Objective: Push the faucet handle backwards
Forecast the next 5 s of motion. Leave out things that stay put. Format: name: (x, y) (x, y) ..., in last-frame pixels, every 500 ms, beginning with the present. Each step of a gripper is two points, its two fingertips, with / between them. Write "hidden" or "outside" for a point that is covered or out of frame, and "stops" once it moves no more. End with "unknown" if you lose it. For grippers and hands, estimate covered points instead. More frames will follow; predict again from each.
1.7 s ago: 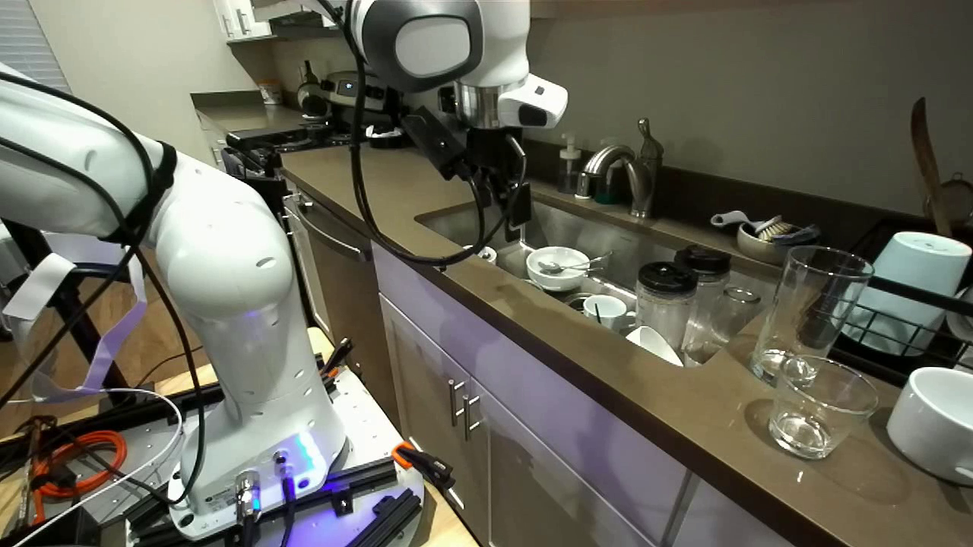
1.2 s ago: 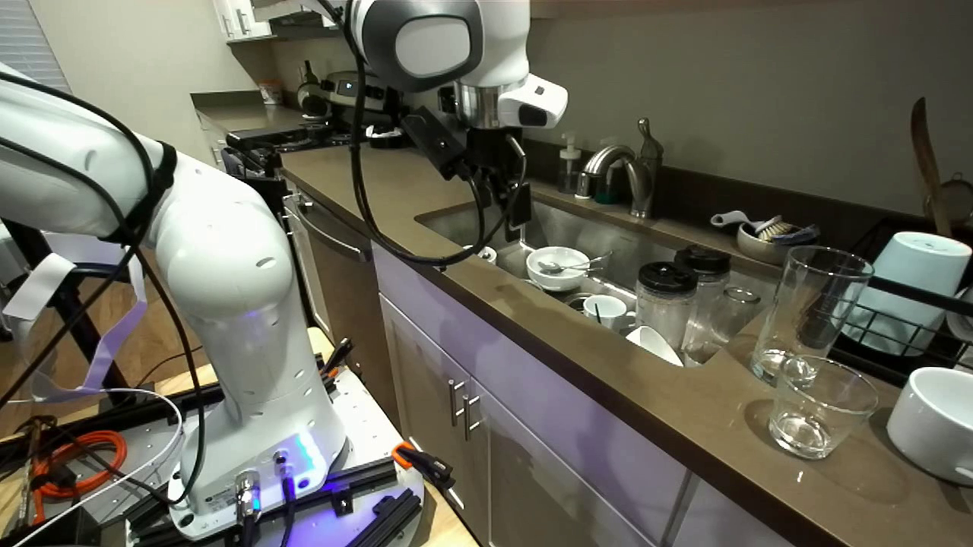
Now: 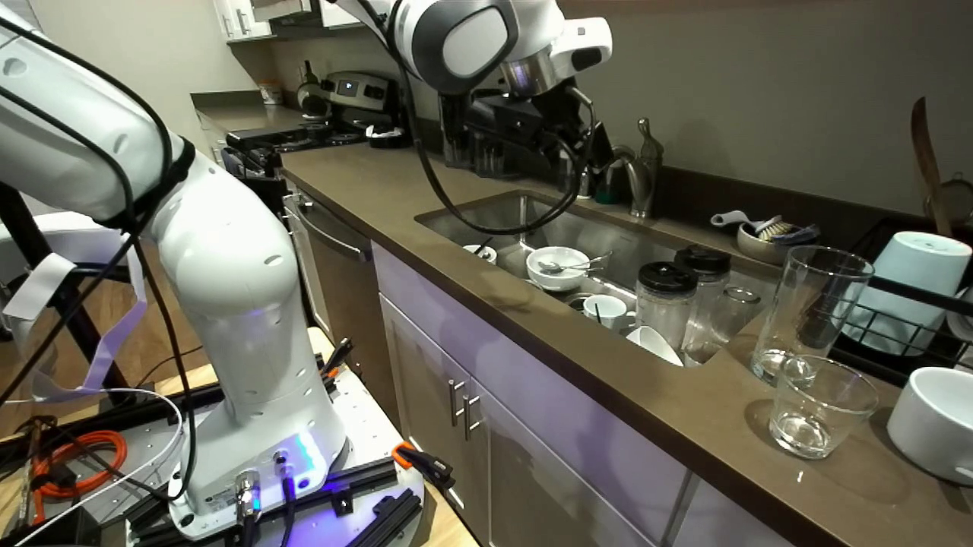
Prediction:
gripper: (597, 181)/(557, 166) (618, 142)/(575, 138) (638, 126)/(594, 125) (633, 113)/(601, 112) (631, 122)/(620, 122) (640, 132)/(640, 132) (651, 142)/(651, 142) (649, 142)/(649, 142) (644, 137)/(643, 137) stops

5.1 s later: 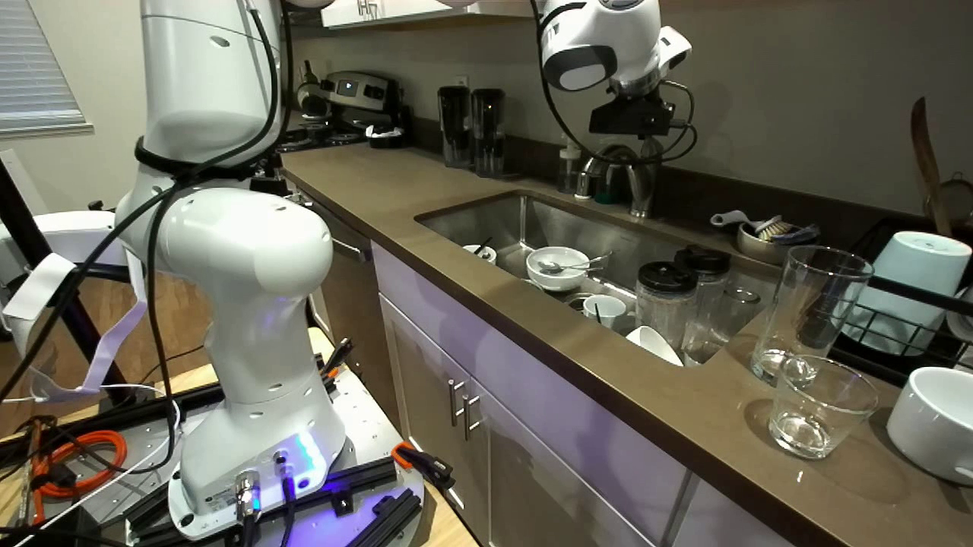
gripper: (643, 135)/(642, 135) (642, 132)/(641, 132) (639, 86)/(639, 86) (638, 75)/(638, 75) (642, 102)/(642, 102) (641, 109)/(641, 109) (635, 107)/(635, 107) (629, 115)/(628, 114) (638, 124)/(637, 124) (640, 127)/(639, 127) (650, 128)/(649, 128)

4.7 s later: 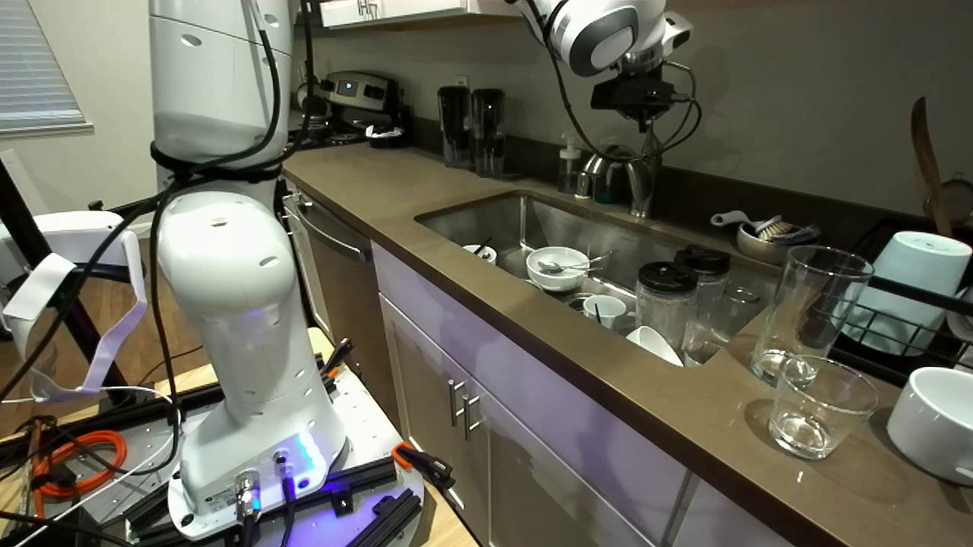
gripper: (645, 129)/(644, 129) (649, 128)/(649, 128) (646, 127)/(646, 127) (645, 126)/(645, 126) (647, 124)/(647, 124) (657, 126)/(657, 126) (659, 118)/(658, 119) (665, 113)/(664, 113) (661, 104)/(661, 104) stops

